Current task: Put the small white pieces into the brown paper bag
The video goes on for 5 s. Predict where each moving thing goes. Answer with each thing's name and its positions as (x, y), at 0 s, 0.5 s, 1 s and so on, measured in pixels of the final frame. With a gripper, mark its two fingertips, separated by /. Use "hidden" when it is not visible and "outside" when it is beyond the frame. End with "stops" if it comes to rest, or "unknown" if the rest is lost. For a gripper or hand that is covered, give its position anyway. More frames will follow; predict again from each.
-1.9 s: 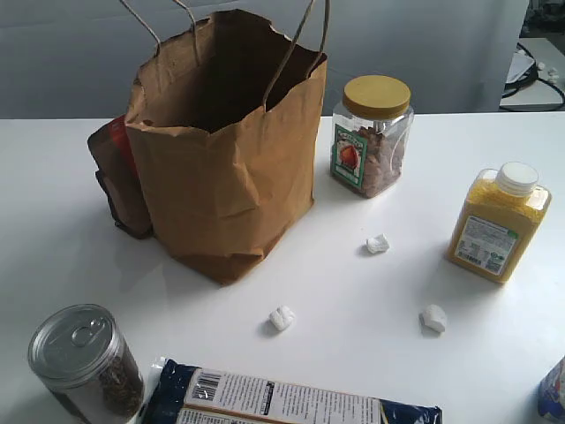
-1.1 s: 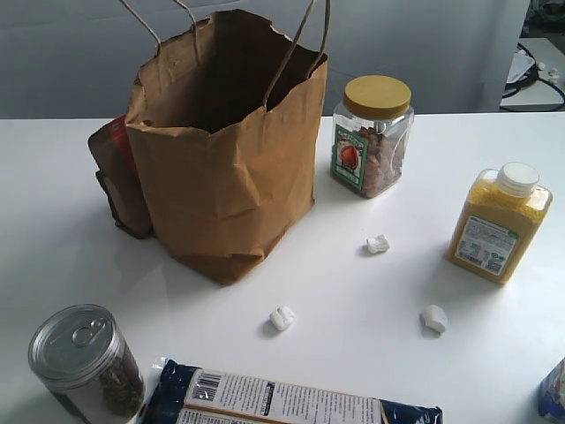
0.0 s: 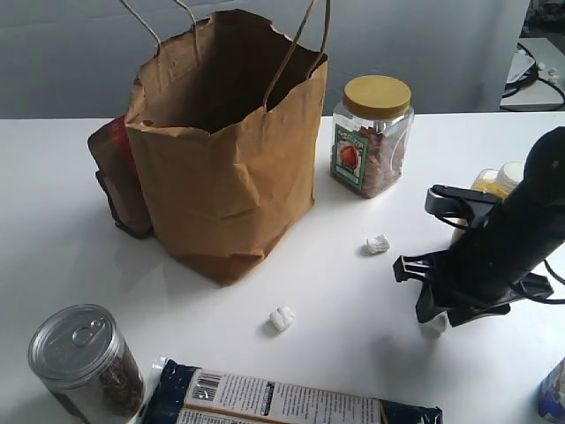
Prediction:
small white piece: (433, 318) (433, 318) (443, 329) (428, 260) (297, 155) (165, 49) (148, 48) (152, 57) hidden hidden hidden
robot's right gripper: (420, 315)/(452, 319) (418, 312)/(447, 316) (437, 320)/(441, 321) (421, 247)/(423, 247) (312, 135)/(314, 135) outside (137, 31)/(140, 31) (135, 26)/(186, 23) (161, 96)/(162, 96) (266, 227)/(266, 226) (296, 327)/(329, 307)

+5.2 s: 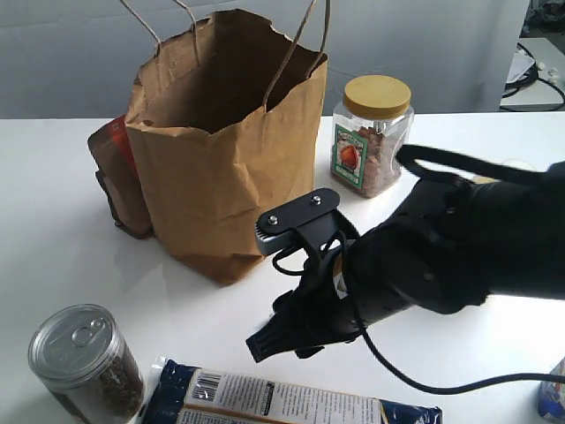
robot's right gripper: (282, 335)/(319, 312) (252, 331)/(288, 310) (250, 327)/(284, 306) (297, 318)/(310, 309) (289, 349)/(294, 345) (137, 177)/(144, 173) (192, 46)/(198, 44) (188, 72)/(233, 62) (132, 152)/(133, 152) (348, 275)/(348, 275) (406, 249)/(421, 247)

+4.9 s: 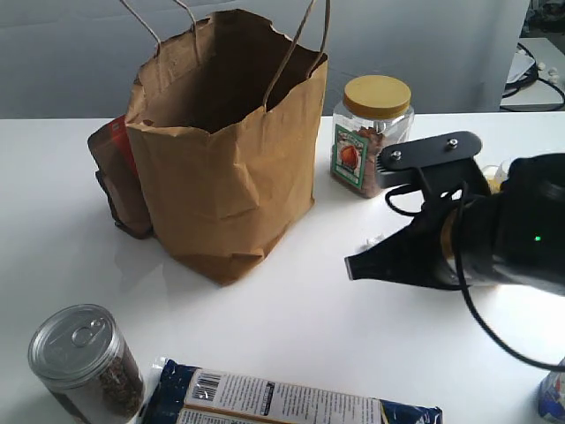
small white piece: (377, 245) hidden (377, 245) (377, 245) (377, 245) hidden hidden (217, 217) (197, 128) hidden hidden
robot's right gripper: (408, 255)/(411, 254) (363, 251)/(407, 244) (350, 248)/(389, 240) (354, 234)/(392, 229) (360, 237)/(398, 232) (384, 249)/(393, 248) (361, 297)/(368, 295) (181, 186)/(191, 184) (141, 27)/(152, 27) (154, 86)/(218, 85) (127, 66)/(166, 66)

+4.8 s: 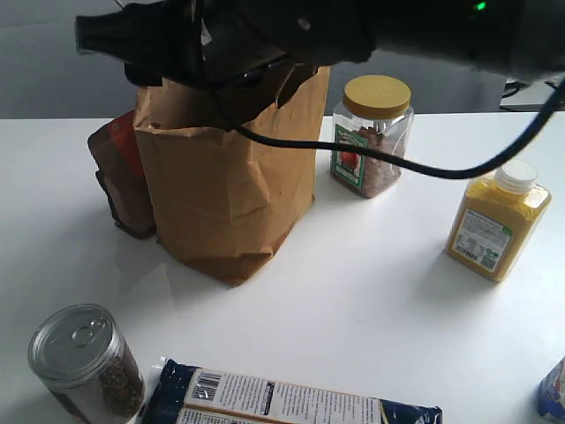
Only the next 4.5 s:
robot's right gripper: (135, 64)/(200, 67) (106, 127)/(106, 127) (277, 214)/(277, 214) (461, 234)/(461, 234) (552, 264)/(552, 264) outside outside outside stops

